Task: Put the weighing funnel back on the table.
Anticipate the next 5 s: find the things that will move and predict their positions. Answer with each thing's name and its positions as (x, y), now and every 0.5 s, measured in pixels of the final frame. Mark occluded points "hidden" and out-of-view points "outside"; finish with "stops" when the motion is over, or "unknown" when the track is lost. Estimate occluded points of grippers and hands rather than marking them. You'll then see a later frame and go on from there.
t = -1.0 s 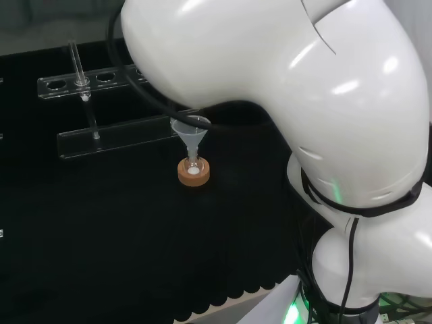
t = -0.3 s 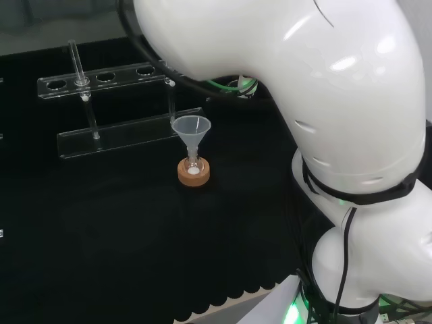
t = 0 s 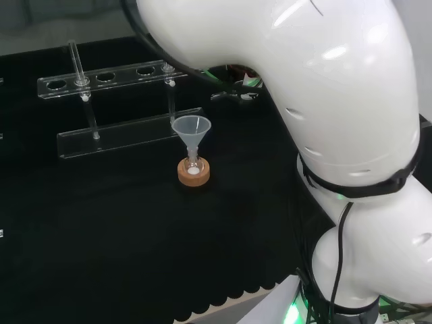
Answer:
clear glass weighing funnel: (232, 95) (241, 95) (246, 103) (249, 112) (249, 119) (249, 121) (248, 123) hidden hidden hidden hidden
robot's hand: (247, 88) (256, 90) (259, 99) (262, 109) (260, 117) (260, 120) (260, 120) (259, 121) (260, 123) (261, 123) (258, 117)

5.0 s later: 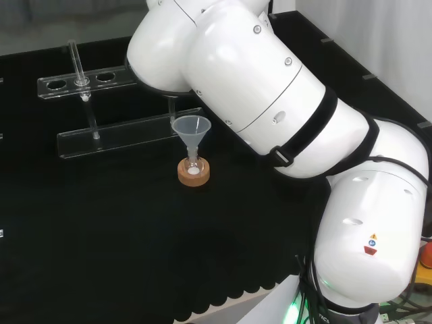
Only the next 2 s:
robot's hand: (258, 117) (257, 109) (261, 95) (259, 84) (254, 72)

